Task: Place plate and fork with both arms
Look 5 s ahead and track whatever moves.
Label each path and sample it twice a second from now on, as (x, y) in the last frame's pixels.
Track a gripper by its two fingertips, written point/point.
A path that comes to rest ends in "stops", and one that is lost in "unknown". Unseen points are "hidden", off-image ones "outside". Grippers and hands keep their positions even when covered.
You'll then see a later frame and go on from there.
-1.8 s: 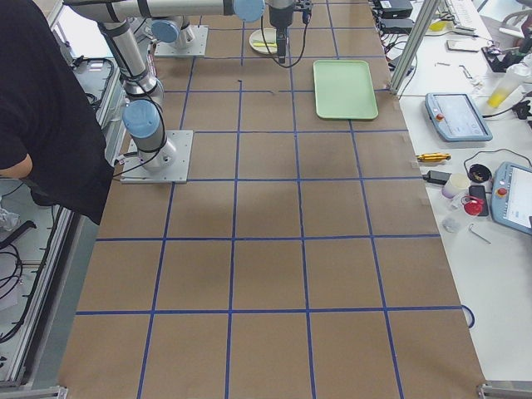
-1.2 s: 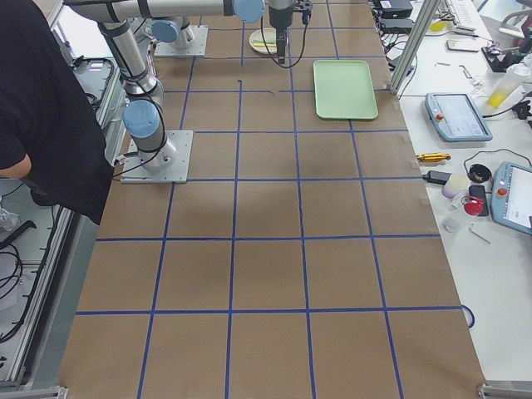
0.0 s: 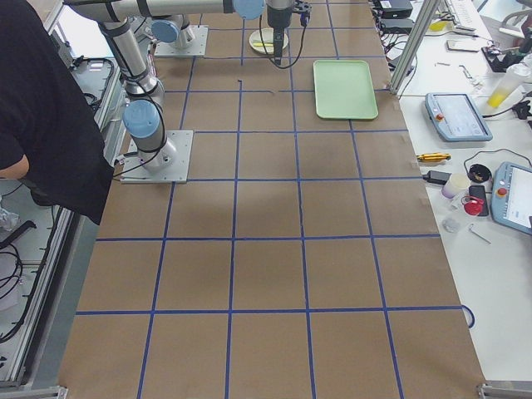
white round plate: (269, 41) (269, 41) (269, 41) (269, 41) (269, 41) (271, 40) (273, 39) (276, 38) (290, 35) (306, 31) (329, 46)
yellow plastic fork: (268, 45) (268, 45) (268, 45) (268, 45) (268, 45) (270, 44) (272, 43) (275, 42) (289, 39) (304, 36) (327, 51)
pale green spoon: (267, 40) (267, 40) (267, 40) (267, 40) (267, 40) (269, 39) (272, 38) (274, 37) (287, 34) (302, 31) (326, 46)
robot's left gripper: outside/(275, 2) outside/(275, 2) outside/(275, 5) (274, 1)/(274, 10) (269, 14)/(269, 23) (266, 24)/(267, 30) (266, 30)/(266, 31) (271, 25)/(272, 26) (285, 19)/(285, 19) (301, 20)/(301, 20) (324, 35)/(324, 36)

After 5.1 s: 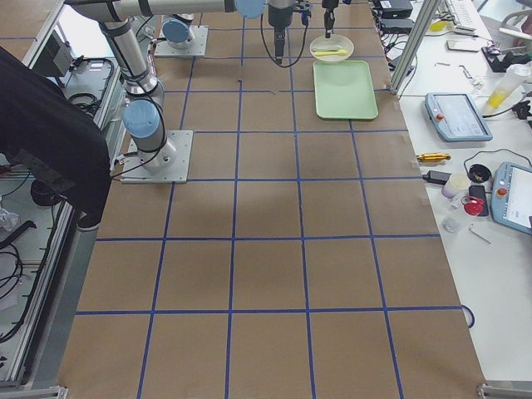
white round plate: (332, 48) (336, 61) (340, 73) (343, 83) stops
yellow plastic fork: (330, 53) (334, 65) (338, 78) (341, 87) stops
pale green spoon: (328, 47) (332, 60) (336, 72) (339, 82) stops
robot's left gripper: (326, 38)/(326, 38) (339, 55)/(339, 55) (338, 66)/(339, 67) (339, 70)/(339, 71) (340, 65)/(342, 68) (327, 39)/(330, 44) (306, 11)/(308, 19) outside outside stops
robot's right gripper: (279, 49)/(278, 64) (278, 49)/(278, 64) (278, 49)/(278, 64) (278, 49)/(278, 64) (278, 49)/(278, 64) (278, 49)/(278, 64) (278, 49)/(278, 64) (277, 49)/(277, 65) (279, 50)/(279, 65) (292, 55)/(293, 70) (320, 64)/(324, 78)

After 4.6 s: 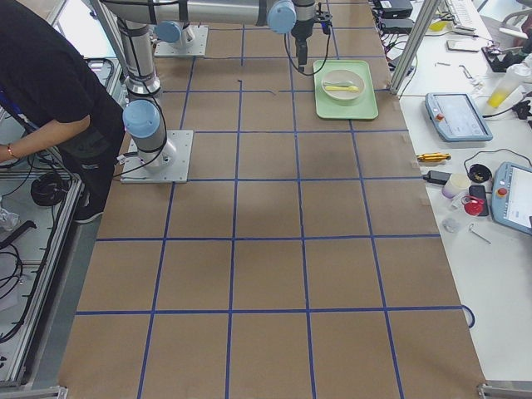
robot's right gripper: (299, 58)/(301, 72) (328, 68)/(331, 82) (342, 79)/(344, 92) (346, 85)/(345, 95) (345, 85)/(343, 93) (342, 85)/(341, 94) (339, 89)/(338, 95) (339, 90)/(338, 95) stops

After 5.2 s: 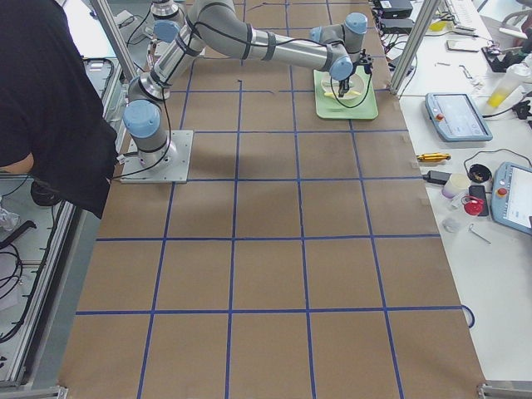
yellow plastic fork: (342, 94) (340, 102) (338, 107) stops
robot's right gripper: (339, 95)/(340, 97) (339, 104)/(339, 106) (335, 108)/(335, 111) (333, 95)/(336, 107) (306, 84)/(308, 99) (276, 78)/(276, 93) (272, 57)/(273, 73) (277, 51)/(278, 67) stops

